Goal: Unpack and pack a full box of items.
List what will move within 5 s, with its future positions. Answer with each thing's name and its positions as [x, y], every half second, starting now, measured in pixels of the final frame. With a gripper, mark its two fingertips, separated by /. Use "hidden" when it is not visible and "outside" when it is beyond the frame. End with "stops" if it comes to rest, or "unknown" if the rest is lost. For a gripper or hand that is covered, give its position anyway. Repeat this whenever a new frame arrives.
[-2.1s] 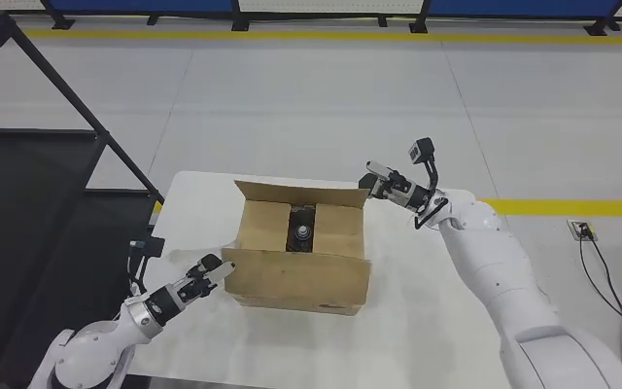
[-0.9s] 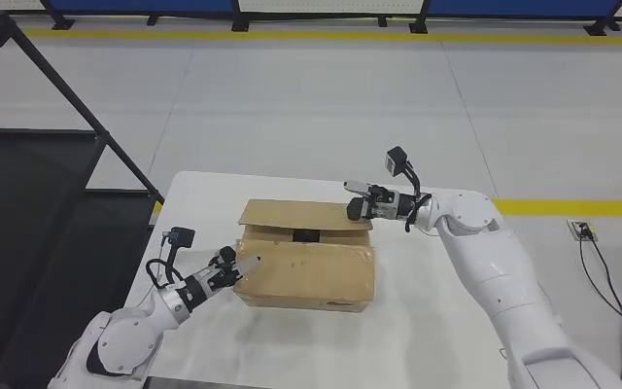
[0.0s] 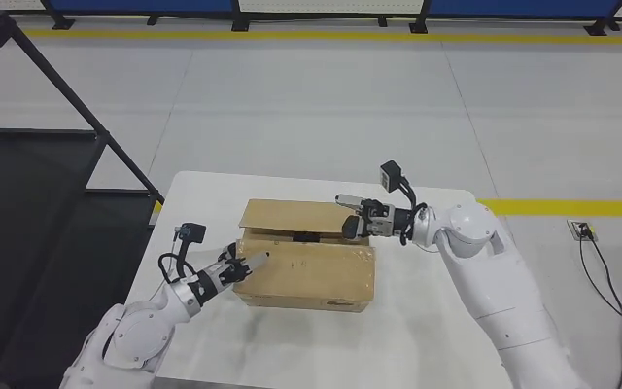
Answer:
robot's left gripper: [240, 250]/[269, 254] [237, 246]/[263, 249] [192, 231]/[207, 225] [181, 233]/[192, 225] [181, 233]/[192, 225] [181, 233]/[192, 225] [178, 235]/[187, 225] [180, 267]/[188, 251] [188, 277]/[194, 251] [209, 278]/[212, 246] [213, 265]/[203, 228]
robot's right gripper: [337, 196]/[344, 228] [339, 209]/[348, 240] [340, 217]/[348, 243] stops

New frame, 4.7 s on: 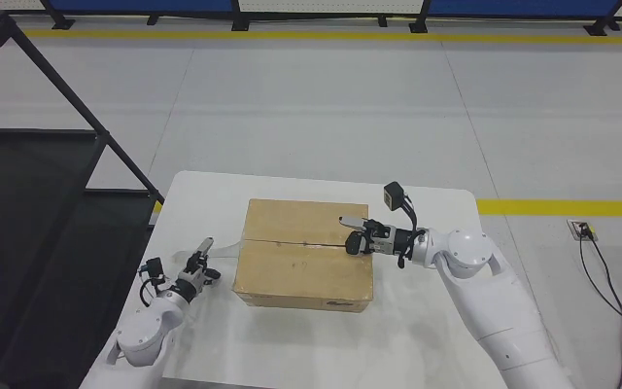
clear tape strip: [204, 255] [205, 254] [203, 252] [191, 243] [180, 237] [175, 232] [173, 230] [171, 228] [172, 231] [174, 235] [175, 239]
robot's left gripper: [212, 273]/[210, 237] [214, 262]/[202, 225] [216, 251]/[200, 216] [201, 236]/[180, 206] [189, 231]/[164, 204] [186, 224]/[160, 201] [180, 225]/[157, 201] [175, 225]/[152, 203] [176, 225]/[154, 205] [178, 225]/[160, 206] [175, 238]/[162, 212]

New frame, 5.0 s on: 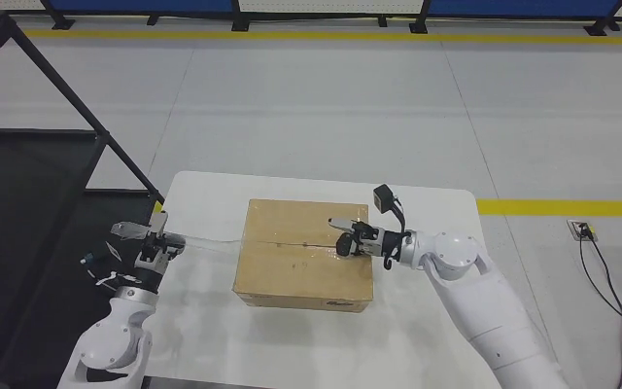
clear tape strip: [175, 239] [175, 238] [174, 236] [173, 234] [168, 230] [152, 226] [156, 219] [195, 212] [219, 208] [231, 202] [244, 197]
robot's left gripper: [175, 238]/[162, 212] [170, 228]/[165, 216] [161, 230]/[158, 219] [147, 223]/[144, 215] [133, 213]/[133, 213] [112, 207]/[112, 207] [133, 194]/[133, 194] [176, 179]/[176, 179] [198, 180]/[198, 180] [217, 164]/[216, 163] [234, 154]/[234, 153]
robot's right gripper: [330, 219]/[339, 245] [329, 217]/[338, 243] [328, 216]/[337, 242] [329, 216]/[337, 243] [328, 217]/[337, 243] [325, 217]/[334, 243] [328, 219]/[335, 244] [347, 206]/[345, 233] [349, 207]/[346, 231] [334, 220]/[340, 224] [331, 235]/[344, 225]

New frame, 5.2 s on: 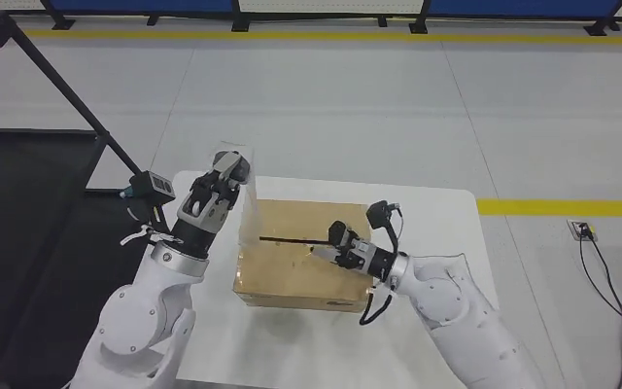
clear tape strip: [249, 194] [267, 190] [281, 185] [284, 182] [288, 182] [288, 180] [279, 176] [267, 180] [300, 204] [333, 223] [323, 218]
robot's left gripper: [238, 152]/[238, 152] [267, 146]/[266, 145] [271, 141]/[270, 141] [273, 140]/[272, 140] [278, 139]/[278, 139] [271, 141]/[271, 140] [270, 152]/[253, 131] [249, 166]/[206, 127] [219, 178]/[174, 142] [220, 186]/[173, 153] [205, 194]/[151, 169]
robot's right gripper: [312, 251]/[332, 228] [281, 263]/[312, 224] [284, 238]/[292, 230] [277, 249]/[305, 218] [275, 243]/[303, 213] [289, 222]/[290, 222] [291, 230]/[291, 230] [304, 231]/[305, 230] [320, 243]/[321, 242] [335, 237]/[336, 237] [331, 232]/[331, 231]

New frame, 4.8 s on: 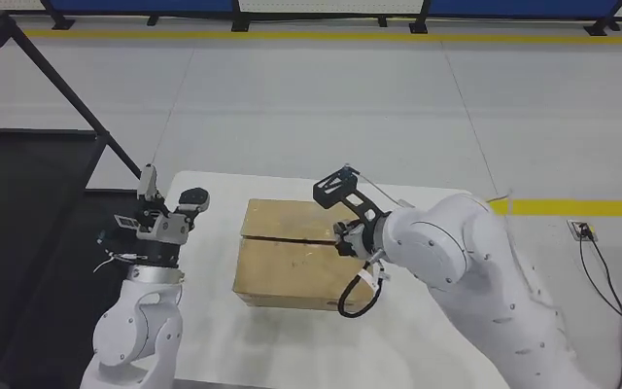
clear tape strip: [335, 223] [309, 212] [300, 205] [297, 200] [294, 194] [292, 180] [294, 176] [304, 185] [292, 183] [288, 191] [290, 194]
robot's left gripper: [201, 192]/[145, 166] [228, 206]/[178, 179] [249, 240]/[219, 210] [251, 241]/[215, 211] [272, 248]/[240, 220] [293, 239]/[255, 210] [304, 230]/[265, 203] [281, 207]/[280, 207] [284, 215]/[257, 199] [277, 229]/[232, 203] [259, 230]/[212, 205]
robot's right gripper: [335, 237]/[335, 237] [325, 221]/[326, 221] [317, 213]/[318, 212] [316, 190]/[317, 190] [316, 169]/[317, 169] [315, 159]/[316, 158] [314, 153]/[315, 153] [321, 156]/[322, 156] [326, 158]/[326, 158] stops

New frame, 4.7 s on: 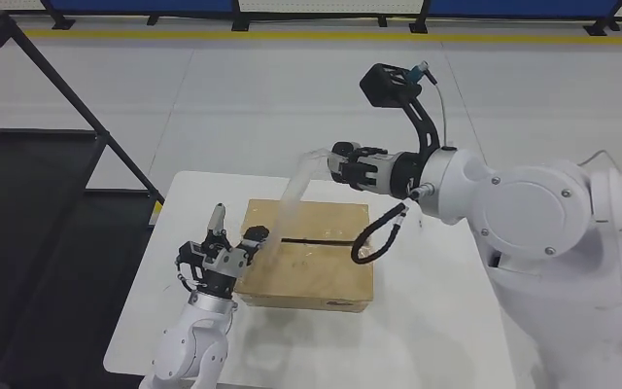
clear tape strip: [290, 199] [290, 189] [290, 178] [290, 173] [292, 175] [294, 176] [294, 175] [294, 172] [294, 168] [293, 179] [293, 188]
robot's left gripper: [263, 230]/[217, 205] [264, 233]/[216, 209] [288, 232]/[251, 212] [287, 219]/[251, 204] [277, 214]/[250, 206] [277, 222]/[236, 214] [279, 224]/[239, 218] [282, 225]/[249, 220] [277, 215]/[265, 212] [250, 209]/[250, 209] [229, 214]/[229, 214]
robot's right gripper: [328, 160]/[328, 160] [328, 155]/[328, 155] [320, 147]/[320, 147] [316, 143]/[316, 143] [319, 144]/[320, 144] [324, 145]/[325, 145] [325, 142]/[326, 142] [327, 136]/[328, 136] [324, 136]/[325, 136] [340, 149]/[341, 149] [353, 177]/[354, 177]

